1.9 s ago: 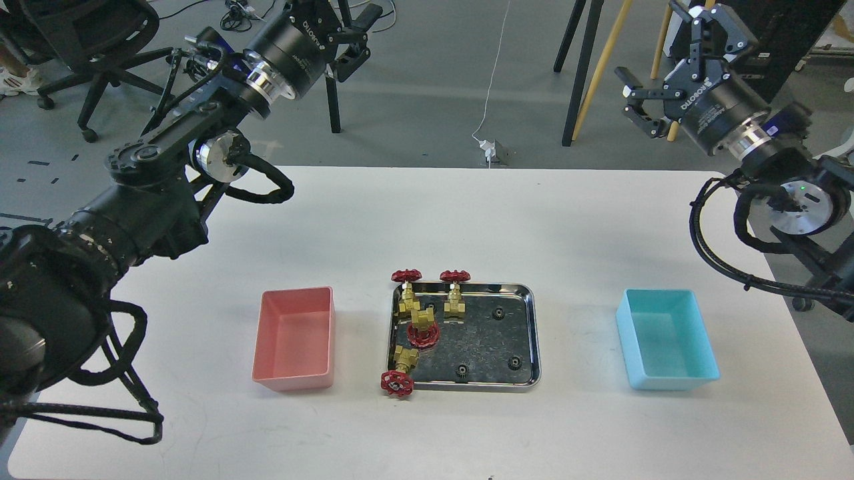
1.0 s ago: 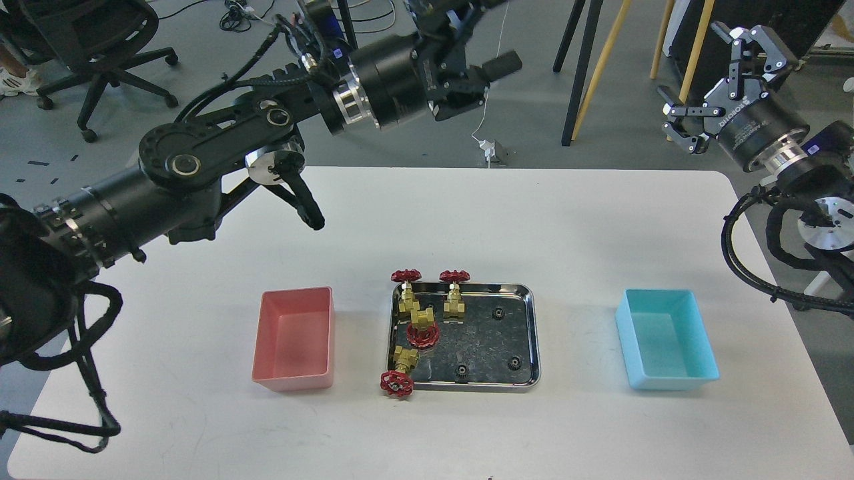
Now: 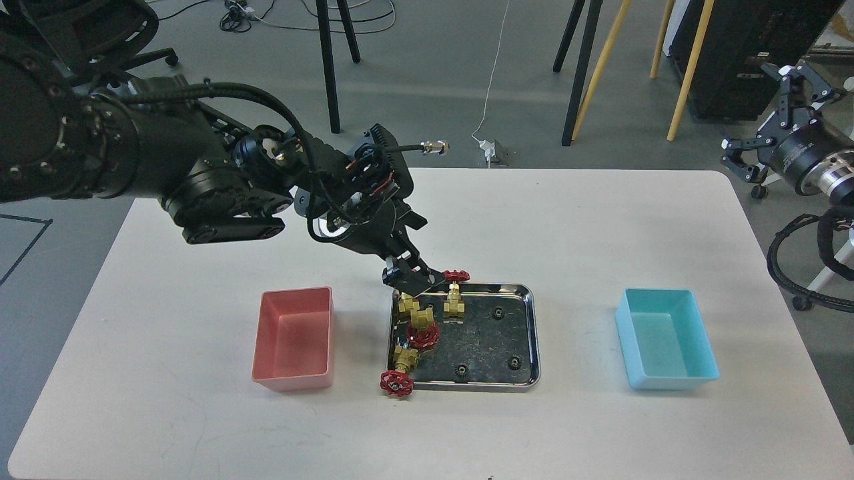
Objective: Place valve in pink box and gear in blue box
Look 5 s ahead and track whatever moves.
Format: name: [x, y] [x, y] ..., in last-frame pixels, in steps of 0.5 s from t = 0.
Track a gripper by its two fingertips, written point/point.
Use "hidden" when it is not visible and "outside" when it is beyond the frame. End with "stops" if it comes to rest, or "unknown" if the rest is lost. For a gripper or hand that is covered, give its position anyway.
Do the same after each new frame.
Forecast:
robot's left gripper: [433, 273]/[413, 224] [423, 306]/[409, 256] [413, 315]/[402, 274] [409, 319]/[397, 282] [407, 319]/[397, 285] [425, 340]/[413, 304] [432, 349]/[419, 313] [431, 350]/[418, 318] [428, 338]/[421, 320] [427, 337]/[422, 324] [429, 330]/[426, 324]
robot's right gripper: [763, 66]/[718, 122] [765, 69]/[720, 125] [764, 76]/[720, 131] [768, 85]/[725, 140] [767, 90]/[724, 144] [772, 105]/[732, 158] [771, 112]/[733, 165] [775, 115]/[736, 168] [775, 117]/[736, 169] outside/[713, 32] outside/[691, 9]

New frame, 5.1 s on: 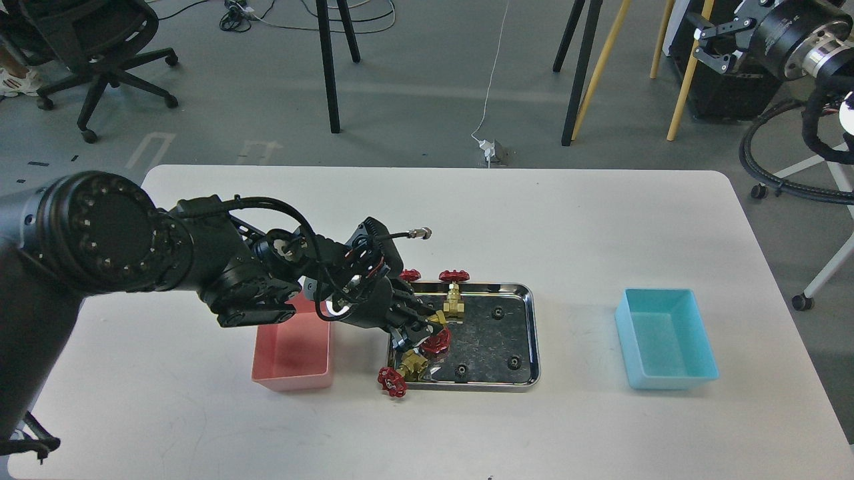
brass valve with red handwheel: [435, 333] [399, 254] [300, 275] [279, 300] [308, 334] [321, 329] stops
robot's left gripper: [427, 325]/[425, 319] [374, 237]/[370, 233] [267, 257]/[262, 254] [267, 293]/[260, 289] [270, 298]/[245, 282] [302, 80]/[281, 100] outside outside outside outside outside
robot's right gripper: outside/[691, 10] outside/[693, 12] outside/[691, 16] outside/[691, 15] outside/[692, 15] outside/[667, 65] [507, 144]/[552, 152] [481, 271]/[520, 238] [522, 192]/[567, 208] [549, 172]/[595, 195] [543, 154]/[584, 187]

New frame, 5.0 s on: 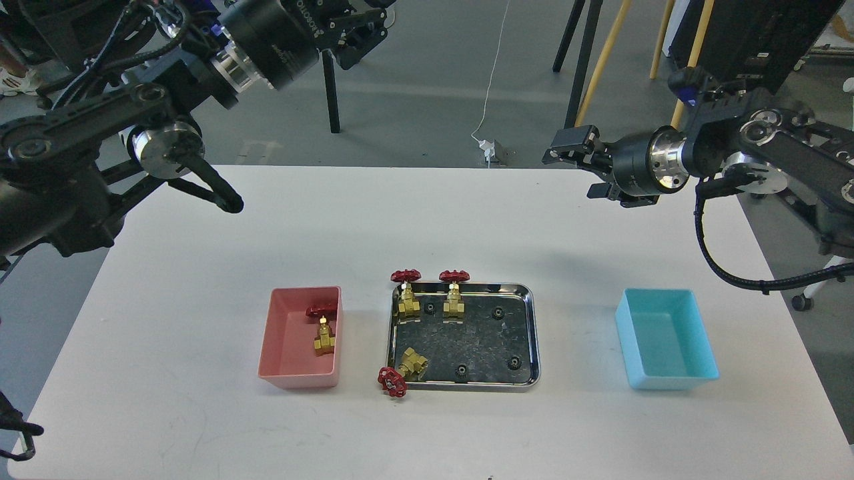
small black gear: [514, 363] [514, 363] [514, 363] [514, 363] [514, 363] hidden hidden hidden hidden hidden [516, 285]
robot's left gripper: outside outside outside/[392, 5] outside/[392, 13] outside/[386, 22] outside/[386, 26] outside/[385, 30] outside/[385, 34] stops
robot's right gripper: [544, 155]/[585, 187] [528, 220]/[583, 215] [523, 304]/[549, 288] [498, 343]/[524, 324] [493, 356]/[517, 339] [497, 361]/[519, 346] [496, 366]/[517, 352] [497, 366]/[514, 355] [501, 367]/[516, 357] [506, 361]/[511, 358] [514, 266]/[519, 263]

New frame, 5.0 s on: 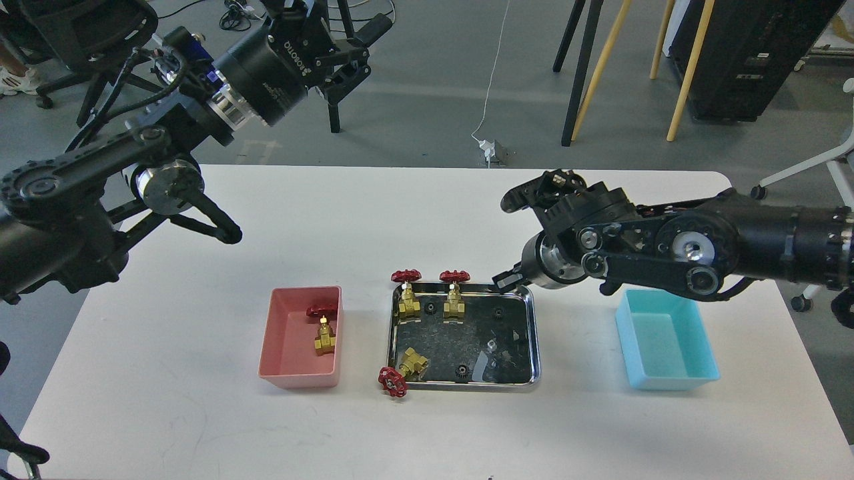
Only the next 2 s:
small black gear: [502, 285] [644, 282] [670, 323] [670, 333] [670, 333]
robot's left gripper: outside/[383, 37] outside/[396, 48] outside/[406, 50] [372, 7]/[394, 68] [333, 43]/[356, 99]
robot's right gripper: [506, 286]/[510, 284] [682, 253]/[688, 253] [665, 304]/[718, 298] [623, 228]/[676, 246] [600, 29]/[585, 100]

